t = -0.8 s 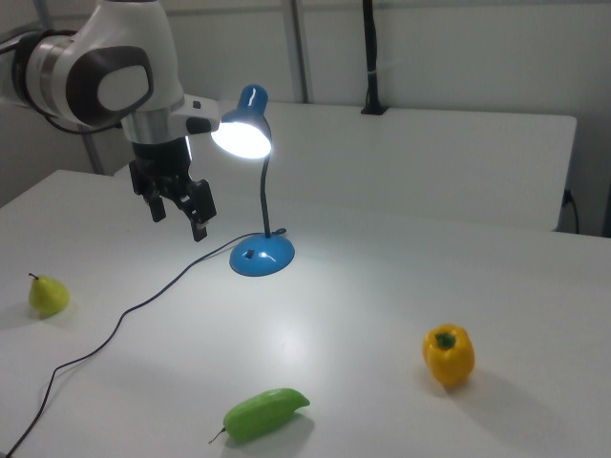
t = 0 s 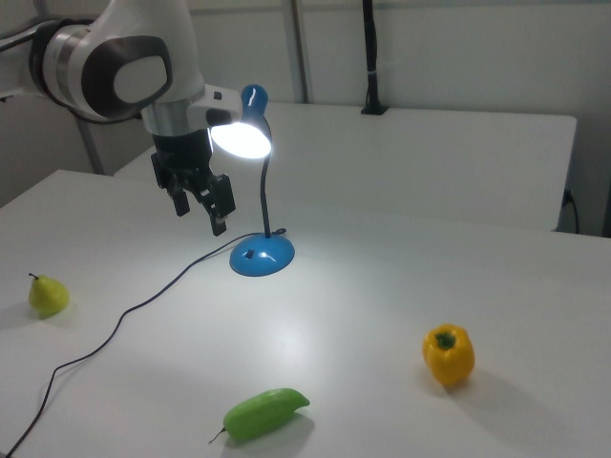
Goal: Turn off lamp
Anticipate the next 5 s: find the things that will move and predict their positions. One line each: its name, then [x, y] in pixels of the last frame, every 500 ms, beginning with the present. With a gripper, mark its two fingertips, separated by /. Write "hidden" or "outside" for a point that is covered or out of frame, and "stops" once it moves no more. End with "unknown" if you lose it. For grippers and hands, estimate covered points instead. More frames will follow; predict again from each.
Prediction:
robot gripper: [182, 214]/[220, 234] [199, 224]/[214, 232] [213, 226]/[217, 228] [226, 219]/[229, 220] [231, 227]/[235, 228] [235, 239]/[239, 240] [240, 248]/[243, 249] [243, 253]/[247, 254] [245, 255]/[249, 256] [240, 255]/[244, 256] [230, 254]/[234, 255]

